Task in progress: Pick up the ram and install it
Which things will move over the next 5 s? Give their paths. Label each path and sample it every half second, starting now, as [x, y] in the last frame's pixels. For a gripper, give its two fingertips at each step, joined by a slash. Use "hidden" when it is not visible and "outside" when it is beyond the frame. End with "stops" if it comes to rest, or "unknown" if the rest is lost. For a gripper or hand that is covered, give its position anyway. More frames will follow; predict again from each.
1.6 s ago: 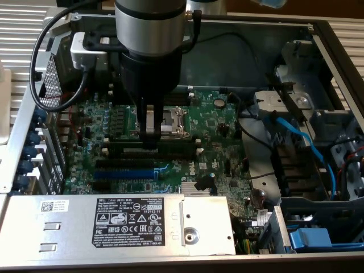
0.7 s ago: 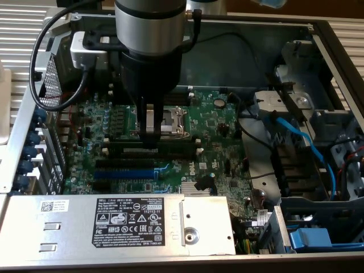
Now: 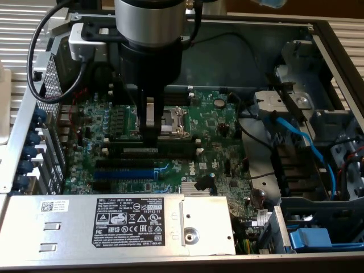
gripper: [150, 143]/[150, 148] [150, 142]/[150, 147] [150, 142]/[150, 147] [150, 142]/[150, 147] [150, 143]/[150, 146] [150, 144]/[150, 144] [152, 144]/[152, 144] [154, 144]/[154, 144] [156, 144]/[156, 144] stops

